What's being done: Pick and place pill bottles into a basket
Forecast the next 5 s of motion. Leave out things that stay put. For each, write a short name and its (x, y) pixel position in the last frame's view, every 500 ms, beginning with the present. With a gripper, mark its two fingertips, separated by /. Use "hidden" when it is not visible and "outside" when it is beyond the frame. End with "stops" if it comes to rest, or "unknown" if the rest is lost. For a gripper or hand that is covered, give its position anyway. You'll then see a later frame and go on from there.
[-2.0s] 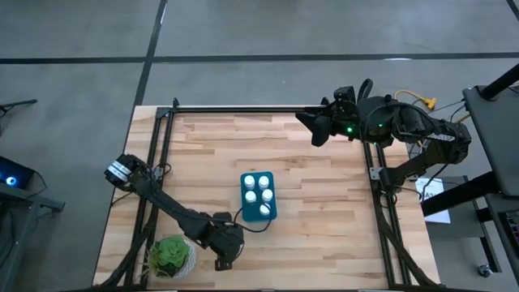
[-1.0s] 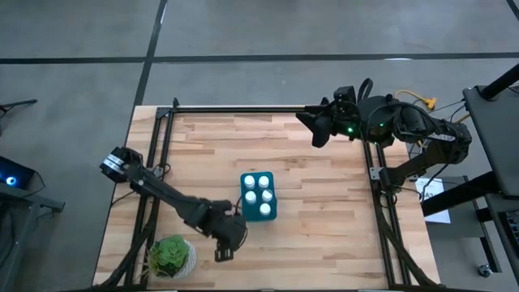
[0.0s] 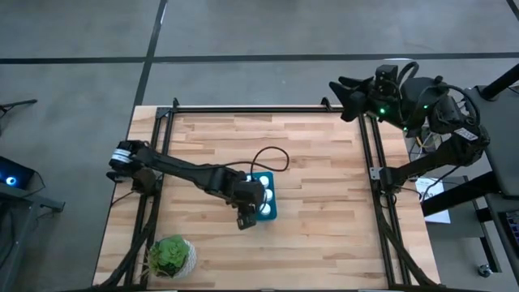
robot's left gripper: (251, 202)/(252, 210) (255, 203)/(256, 211) (254, 202)/(255, 211) (254, 202)/(255, 212) (253, 201)/(255, 213) (253, 195)/(254, 208) (240, 174)/(239, 188) (228, 158)/(224, 173) (222, 144)/(215, 161) (174, 117)/(163, 135) (121, 97)/(106, 115)
robot's right gripper: (330, 83)/(338, 79) (330, 84)/(337, 79) (327, 86)/(334, 83) (318, 89)/(326, 85) (312, 93)/(320, 89) (312, 92)/(319, 88) (313, 87)/(319, 84) (313, 87)/(319, 84) (313, 87)/(319, 83) (334, 74)/(337, 74) (407, 51)/(401, 53)

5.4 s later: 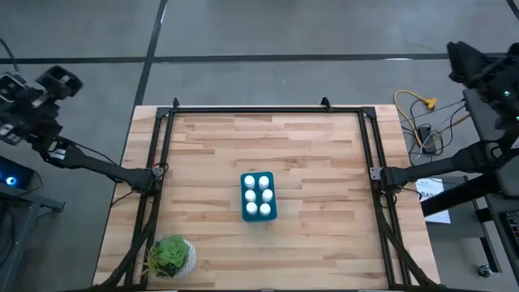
robot's left gripper: (75, 83)/(56, 101) (41, 78)/(21, 95) (33, 81)/(15, 99) (30, 83)/(13, 101) (40, 88)/(24, 105) (48, 91)/(33, 109) (74, 103)/(66, 123) (96, 149)/(91, 170) (104, 174)/(101, 192) (146, 178)/(138, 195) (199, 172)/(195, 186)
robot's right gripper: (449, 44)/(441, 44) (497, 40)/(485, 40) outside outside outside (503, 109)/(494, 96) (429, 103)/(421, 96) (383, 111)/(376, 108) (364, 116)/(358, 115) (361, 118)/(360, 115) (331, 143)/(335, 137)

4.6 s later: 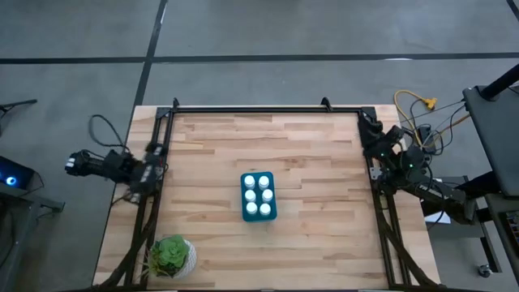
robot's left gripper: (162, 172)/(154, 189) (201, 173)/(197, 187) (207, 183)/(204, 196) (207, 189)/(203, 202) stops
robot's right gripper: (358, 120)/(358, 116) (329, 148)/(332, 141) (326, 152)/(329, 145) (326, 151)/(329, 144) (326, 151)/(329, 144) (326, 151)/(329, 144) (326, 152)/(329, 145) (325, 177)/(324, 168) stops

